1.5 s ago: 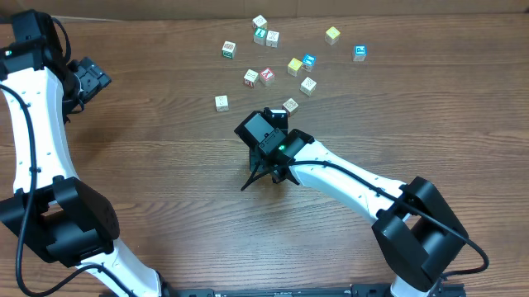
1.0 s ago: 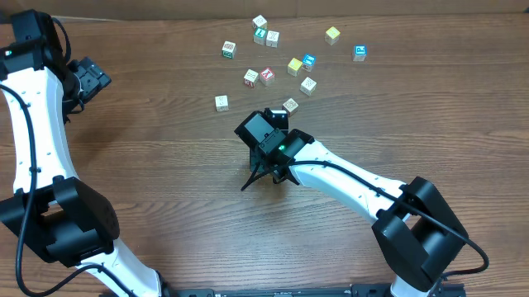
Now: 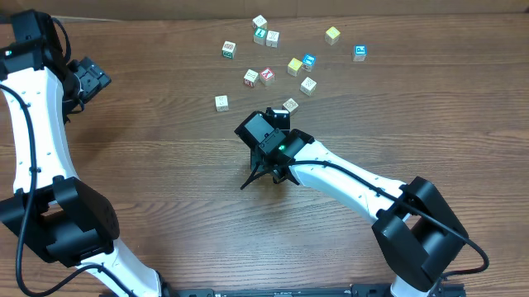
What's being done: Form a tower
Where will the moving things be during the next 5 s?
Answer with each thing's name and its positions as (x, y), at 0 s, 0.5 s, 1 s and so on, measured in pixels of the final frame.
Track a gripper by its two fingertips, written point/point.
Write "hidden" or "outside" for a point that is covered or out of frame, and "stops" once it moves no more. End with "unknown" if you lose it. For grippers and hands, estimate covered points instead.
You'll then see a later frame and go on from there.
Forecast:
robot's right gripper: (263, 155)/(279, 155) (264, 121)/(289, 121) (277, 104)/(311, 106) (328, 33)/(365, 39) (311, 17)/(335, 16) (302, 47)/(325, 45) (304, 58)/(325, 57) (305, 57)/(324, 58) (315, 67)/(330, 68) (313, 62)/(333, 60) (317, 67)/(330, 65)

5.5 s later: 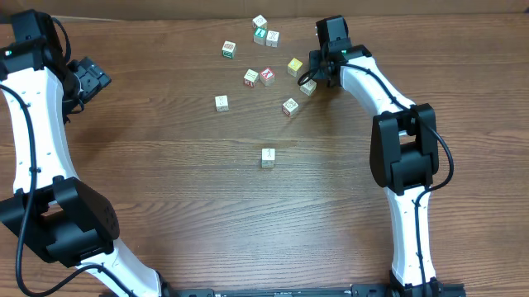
blue-topped letter block: hidden hidden (341, 102) (335, 148) (335, 148) (335, 148) (336, 148) hidden (306, 120) hidden hidden
robot's right gripper: (320, 65)/(329, 64) (346, 32)/(356, 33) (336, 102)/(346, 102) (328, 141)/(343, 141) (326, 147)/(343, 147) (331, 148)/(345, 148) (336, 149)/(343, 149) (323, 111)/(330, 111) (299, 122)/(306, 122) (275, 135)/(283, 135) (270, 144)/(278, 143)

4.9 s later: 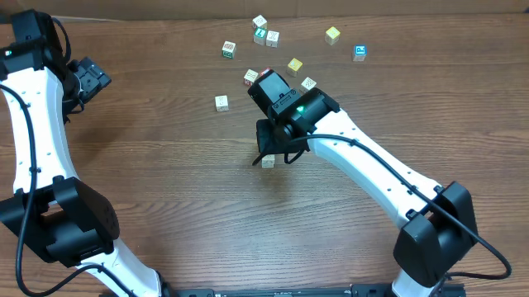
robot's right gripper: (271, 144)/(278, 143) (270, 147)/(277, 147) (269, 148)/(277, 147) (270, 148)/(277, 147) (269, 147)/(276, 147) (270, 150)/(277, 150) (263, 154)/(290, 153) (264, 135)/(296, 135) (260, 156)/(285, 154) (263, 155)/(281, 154) (263, 156)/(279, 155)

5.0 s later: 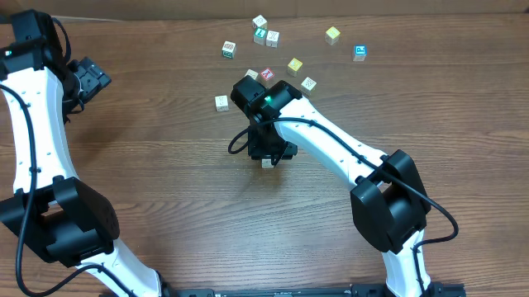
robot's right gripper: (263, 156)/(279, 155) (261, 157)/(277, 157) (261, 156)/(278, 156) (262, 153)/(278, 153) (263, 154)/(278, 153) (265, 153)/(276, 153) (263, 153)/(278, 152) (254, 152)/(286, 150) (253, 150)/(288, 148) (255, 155)/(287, 154) (260, 155)/(278, 155)

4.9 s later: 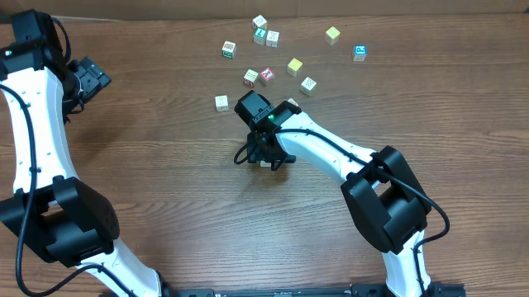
robot's right gripper: (258, 156)/(281, 155) (263, 157)/(277, 156) (249, 146)/(283, 144) (282, 129)/(287, 129) (326, 131)/(326, 131) (334, 139)/(334, 139) (286, 171)/(286, 171) (283, 158)/(283, 158) (275, 160)/(275, 160) stops

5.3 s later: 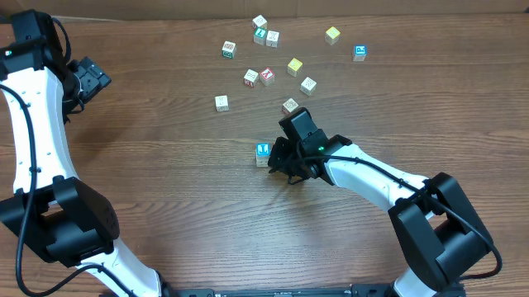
white block with red side: (290, 107) (290, 107) (290, 107) (290, 107) (290, 107) (290, 107) (290, 107) (291, 109) (292, 112) (303, 120) (302, 120)
robot's right gripper: (274, 162)/(274, 162) (274, 162)/(274, 162) (276, 160)/(276, 160) (278, 146)/(278, 146) (287, 137)/(287, 137) (313, 72)/(343, 77) (306, 59)/(342, 65) (283, 90)/(307, 96) (293, 108)/(303, 110) (298, 119)/(317, 121) (298, 123)/(310, 124)

